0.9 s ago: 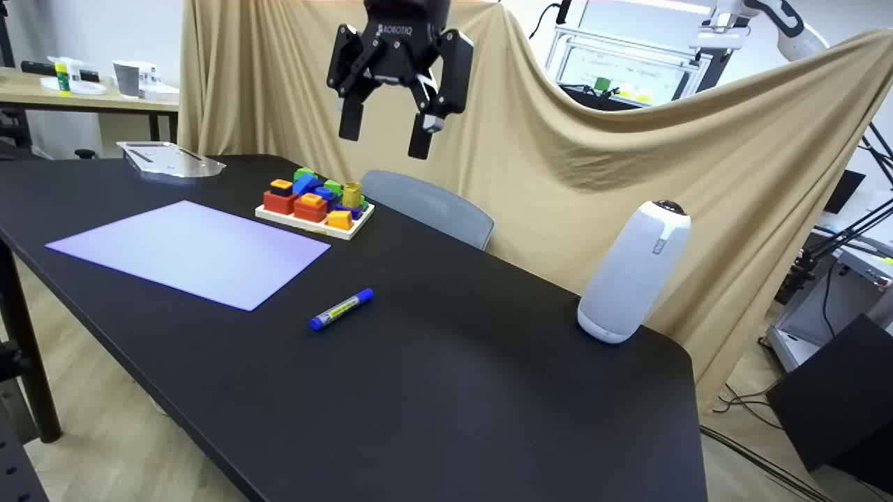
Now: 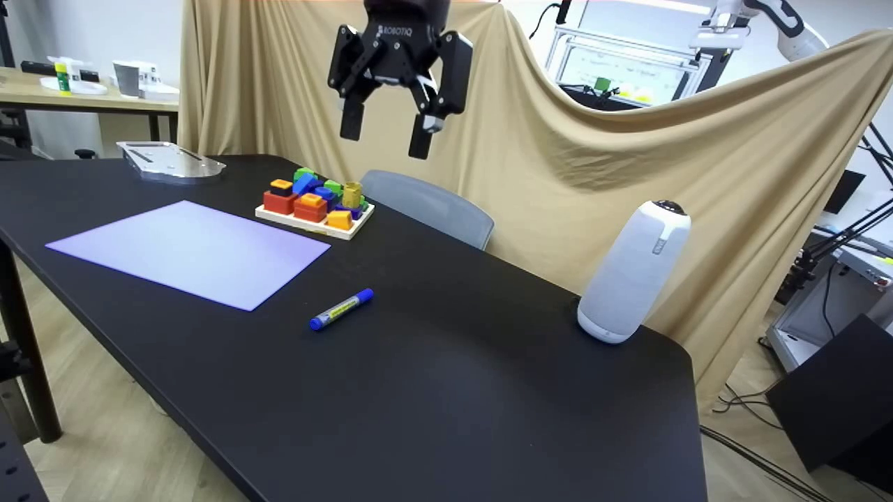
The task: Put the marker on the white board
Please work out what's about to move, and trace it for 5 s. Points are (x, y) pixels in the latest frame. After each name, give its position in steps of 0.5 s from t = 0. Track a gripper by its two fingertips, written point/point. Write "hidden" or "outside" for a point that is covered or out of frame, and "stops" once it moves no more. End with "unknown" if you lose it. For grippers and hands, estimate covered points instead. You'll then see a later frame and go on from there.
blue and yellow marker: (342, 310) (342, 310) (342, 310) (342, 310) (342, 310) (342, 309) (341, 302) (340, 295) (335, 286) (304, 264) (273, 243)
black two-finger gripper: (350, 138)/(419, 158) (358, 157)/(412, 179) (338, 196)/(384, 220) (329, 220)/(374, 247) (325, 245)/(369, 276) (323, 269)/(364, 302) (329, 274)/(361, 298) (336, 278)/(357, 293) (338, 279)/(350, 286) (306, 257)/(319, 264) (275, 236)/(287, 242)

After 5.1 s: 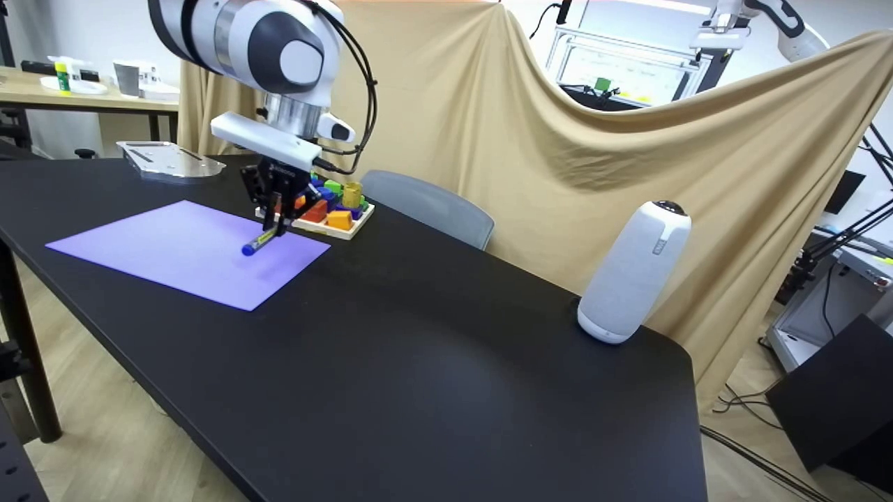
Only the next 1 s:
blue and yellow marker: (265, 237) (269, 249) (274, 261)
black two-finger gripper: (266, 230)/(279, 236) (262, 238)/(287, 245) (257, 245)/(296, 255)

